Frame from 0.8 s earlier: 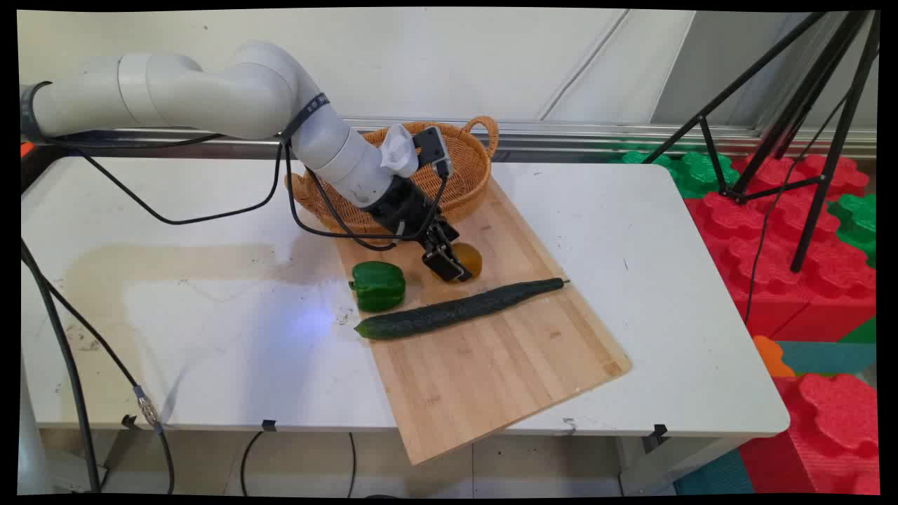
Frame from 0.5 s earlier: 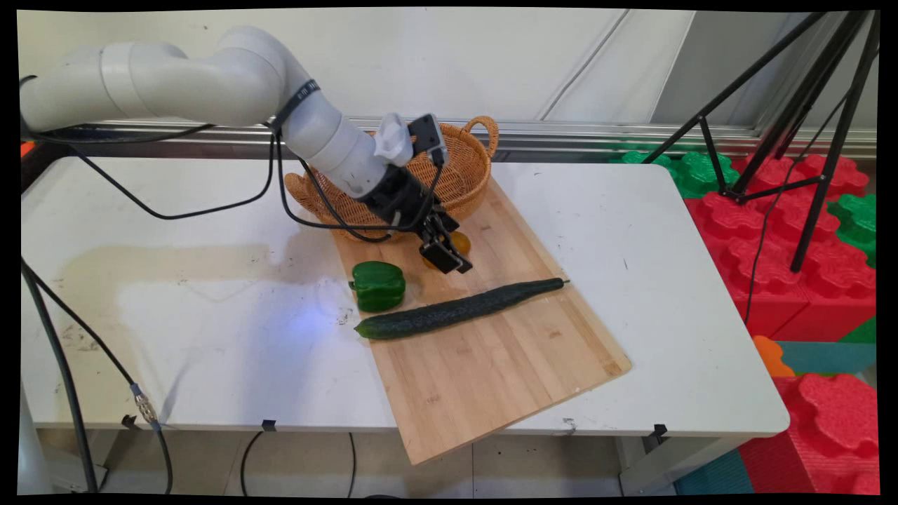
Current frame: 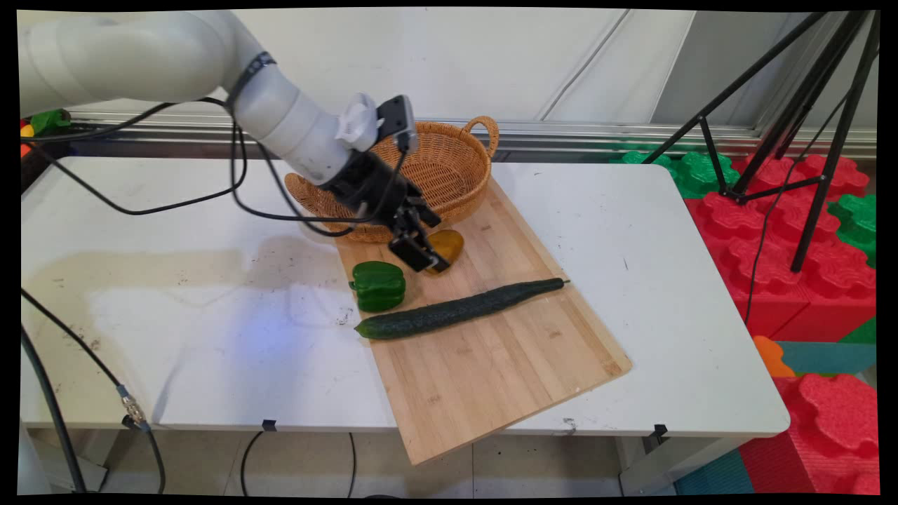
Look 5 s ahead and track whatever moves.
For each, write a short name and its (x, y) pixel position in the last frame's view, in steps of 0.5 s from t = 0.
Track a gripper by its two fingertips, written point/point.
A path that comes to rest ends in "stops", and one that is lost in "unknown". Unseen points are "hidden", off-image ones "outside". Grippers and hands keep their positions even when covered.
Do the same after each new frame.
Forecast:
long dark green cucumber: (457, 310) (457, 310) (457, 310) (457, 310) (457, 310) (461, 314) (466, 315) (466, 302) (457, 271) (438, 229) (417, 185)
black robot gripper: (443, 267)/(436, 220) (413, 295)/(409, 245) (420, 317)/(415, 267) (432, 333)/(425, 283) (443, 339)/(433, 290) (447, 333)/(440, 301) (451, 330)/(445, 306) (452, 318)/(447, 293) (442, 288)/(436, 263) (422, 247)/(417, 222) (401, 202)/(396, 178)

